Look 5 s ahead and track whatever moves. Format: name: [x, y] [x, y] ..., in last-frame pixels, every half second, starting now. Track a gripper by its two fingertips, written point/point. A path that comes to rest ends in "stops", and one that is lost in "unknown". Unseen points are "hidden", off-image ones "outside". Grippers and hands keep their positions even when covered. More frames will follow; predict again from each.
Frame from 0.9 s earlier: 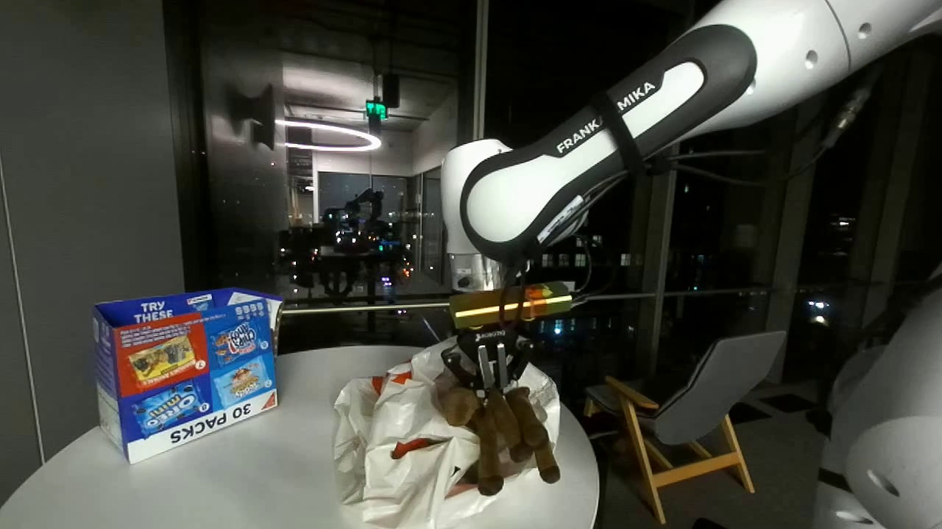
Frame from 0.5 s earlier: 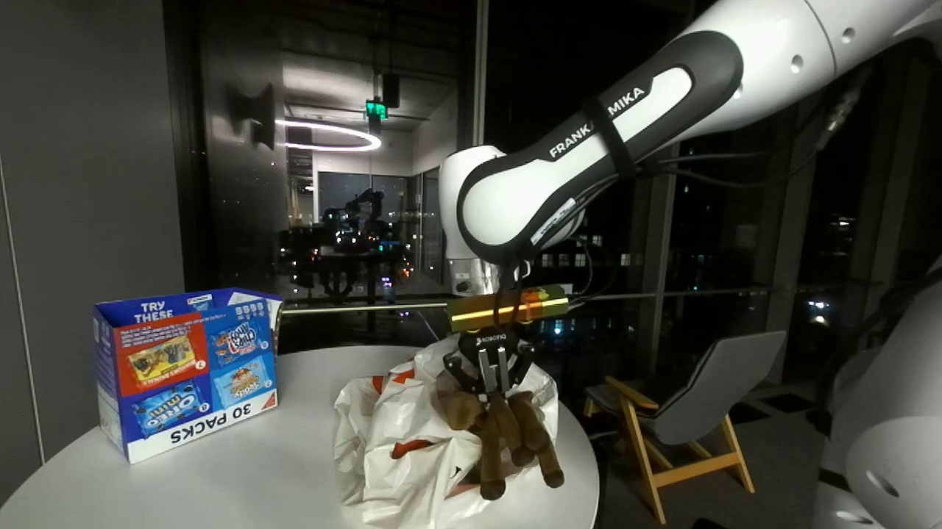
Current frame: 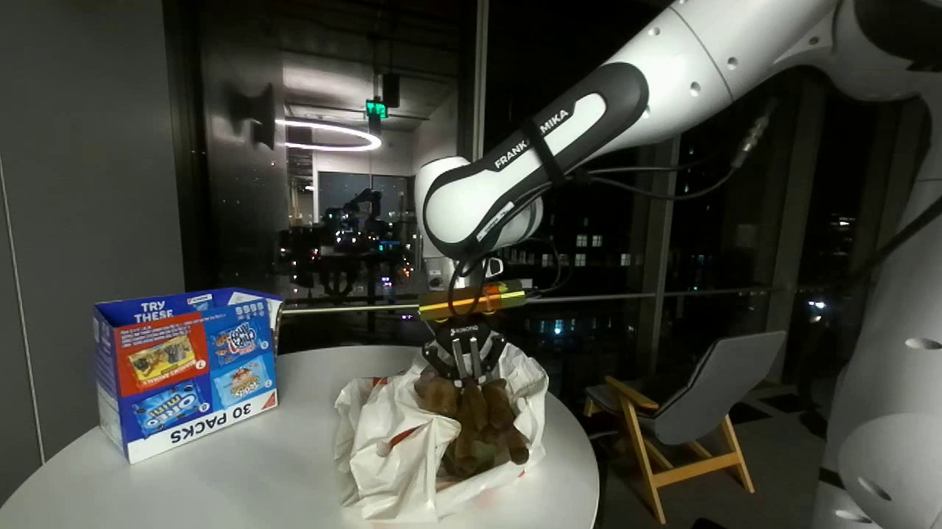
brown plush animal: [474, 416] [478, 405] [463, 412] [454, 415] stops
gripper: [477, 396]/[469, 398] [480, 382]/[473, 384] [460, 402]/[447, 408] [455, 376]/[416, 394] [450, 343]/[396, 363] [466, 330]/[405, 348] [467, 334]/[406, 353] [460, 339]/[400, 358] [462, 345]/[403, 362] [464, 366]/[405, 383] [464, 405]/[408, 423]

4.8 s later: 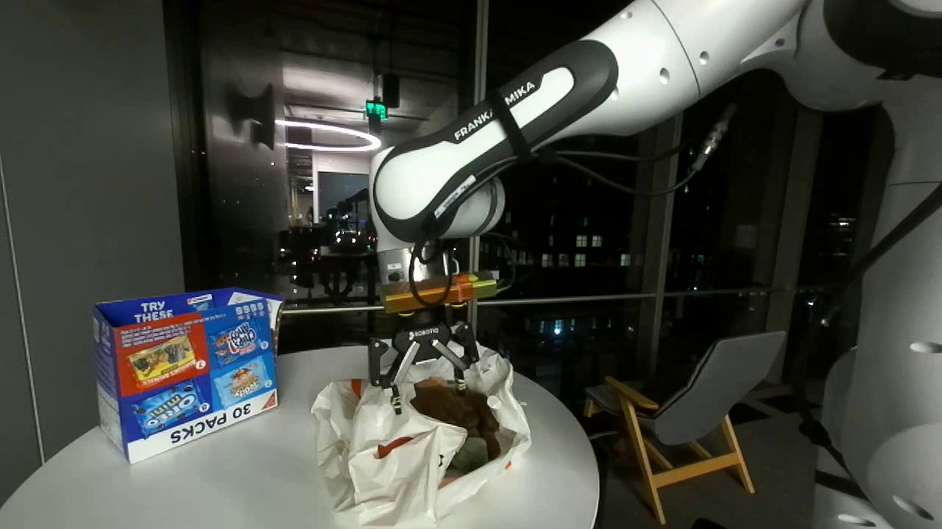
white plastic bag: [419, 436] [419, 436] [419, 436] [419, 436] [419, 436] [419, 419] [425, 403] [428, 402] [427, 413] [427, 422] [427, 423]
gripper: [460, 392]/[402, 409] [470, 408]/[417, 430] [462, 416]/[414, 436] [444, 429]/[424, 436] [430, 429]/[426, 430] [402, 372]/[397, 373] [389, 313]/[385, 313] [386, 312]/[381, 313] [421, 341]/[384, 348] [466, 311]/[409, 316] [492, 351]/[433, 355]

